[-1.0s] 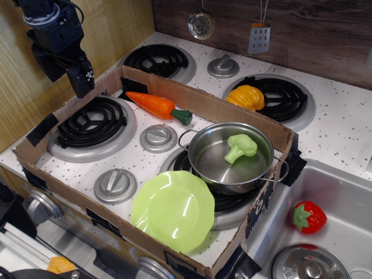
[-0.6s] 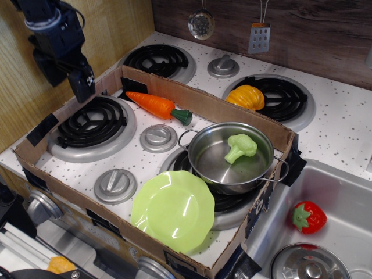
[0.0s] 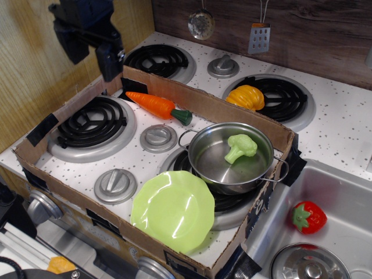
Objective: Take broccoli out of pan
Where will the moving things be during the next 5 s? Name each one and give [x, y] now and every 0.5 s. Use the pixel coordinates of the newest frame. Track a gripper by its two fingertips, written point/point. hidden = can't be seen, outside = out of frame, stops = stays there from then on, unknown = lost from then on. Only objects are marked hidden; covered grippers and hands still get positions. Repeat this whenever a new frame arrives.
black robot gripper: [77, 62]/[110, 80] [115, 71]/[152, 94] [166, 87]/[203, 117] [184, 106]/[217, 137] [202, 118]/[236, 147] [218, 134]/[253, 161] [221, 145]/[256, 170] [220, 156]/[251, 176] [221, 169]/[235, 177] [206, 149]/[220, 156] [191, 128]/[206, 135]

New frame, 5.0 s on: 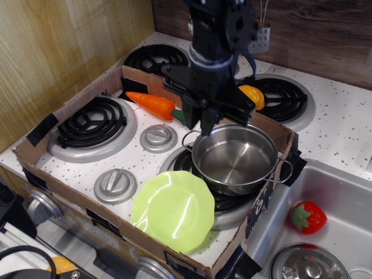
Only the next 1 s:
black robot gripper: [191, 128]/[206, 135] [131, 124]/[144, 127] [119, 149]/[132, 152]

